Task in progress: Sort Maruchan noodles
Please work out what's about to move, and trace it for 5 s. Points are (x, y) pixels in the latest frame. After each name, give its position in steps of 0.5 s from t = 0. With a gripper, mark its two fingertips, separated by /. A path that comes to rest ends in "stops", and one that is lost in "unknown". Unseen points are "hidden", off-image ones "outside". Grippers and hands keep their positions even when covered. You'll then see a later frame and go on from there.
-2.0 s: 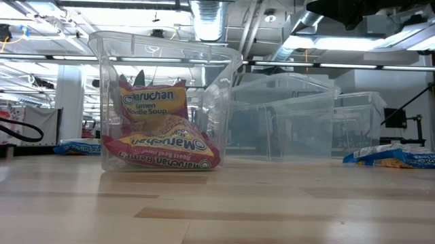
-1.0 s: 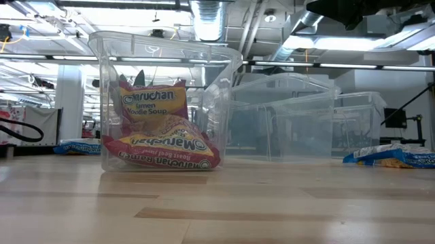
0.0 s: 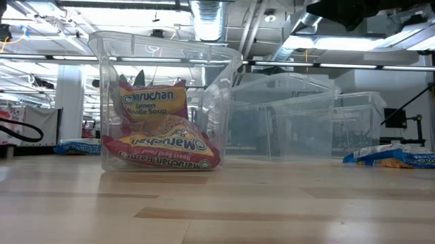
red and yellow Maruchan ramen packet: hidden hidden hidden hidden hidden hidden hidden hidden hidden (1, 157) (4, 140)

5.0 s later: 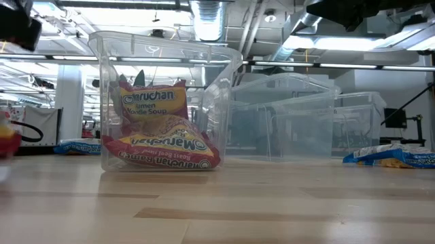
red and yellow Maruchan ramen packet: (4, 140) (14, 17) hidden (171, 11) (244, 46) (254, 82) (252, 126) (251, 144) stops
robot's left gripper: outside outside outside outside (243, 51)/(243, 51) (248, 71)/(251, 69) (231, 51)/(238, 44) outside outside (151, 4)/outside (151, 3)/outside
robot's right gripper: outside/(307, 10) outside/(307, 10) outside/(307, 10) outside/(305, 13) outside outside outside outside/(308, 0) outside outside outside

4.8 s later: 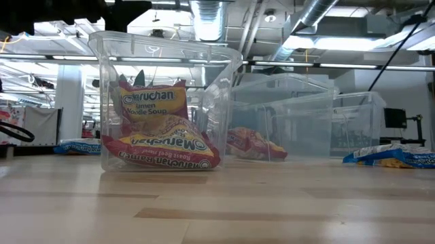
red and yellow Maruchan ramen packet: hidden hidden hidden (380, 69) (320, 19) (298, 85) (281, 141) (281, 145) stops
robot's left gripper: (151, 3)/outside (151, 3)/outside (151, 3)/outside (151, 3)/outside (152, 6)/outside (152, 6)/outside (153, 11)/outside (150, 1)/outside outside outside outside
robot's right gripper: outside outside outside (394, 22)/(394, 22) outside (275, 48)/(275, 49) (268, 55)/(274, 60) (282, 31)/(286, 42) (299, 18)/(302, 33) (293, 27)/(299, 39) (293, 28)/(299, 38)

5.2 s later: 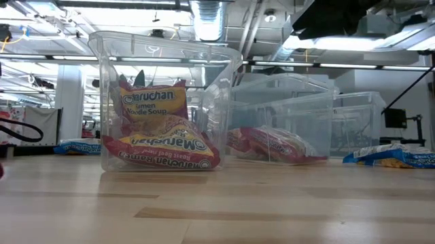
red and yellow Maruchan ramen packet: (0, 171) (1, 154) hidden (190, 14) (231, 61) (244, 95) (241, 115) (240, 119) stops
robot's left gripper: outside outside outside outside (225, 53)/(225, 53) (246, 57)/(247, 56) (231, 36)/(238, 27) (181, 1)/outside (147, 19)/(142, 5) (148, 25)/(146, 10) (184, 46)/(193, 41)
robot's right gripper: (293, 28)/(299, 38) (293, 28)/(299, 38) (293, 27)/(299, 38) (292, 24)/(298, 35) (290, 20)/(297, 32) (290, 20)/(297, 32) (290, 21)/(297, 32) (292, 25)/(299, 37) (289, 26)/(297, 37) (254, 36)/(265, 46) (258, 16)/(265, 30)

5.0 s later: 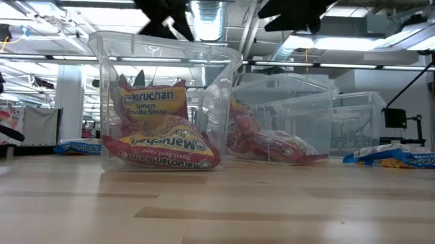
red and yellow Maruchan ramen packet: (282, 147) (281, 142) (280, 138) (283, 141) (286, 145) stops
clear plastic bin: (273, 119) (268, 115) (262, 110) (266, 116) (271, 121) stops
robot's left gripper: (184, 46)/(193, 41) (195, 110)/(205, 109) (189, 128)/(200, 129) (205, 124)/(216, 122) (195, 125)/(206, 123) (196, 134)/(208, 130) (193, 138)/(204, 137) (191, 142)/(196, 143) (191, 126)/(191, 126) (191, 89)/(191, 89) (197, 103)/(198, 103)
robot's right gripper: (258, 16)/(265, 30) (269, 13)/(274, 27) (269, 14)/(274, 28) (269, 14)/(274, 28) (272, 20)/(277, 33) (272, 19)/(277, 33) stops

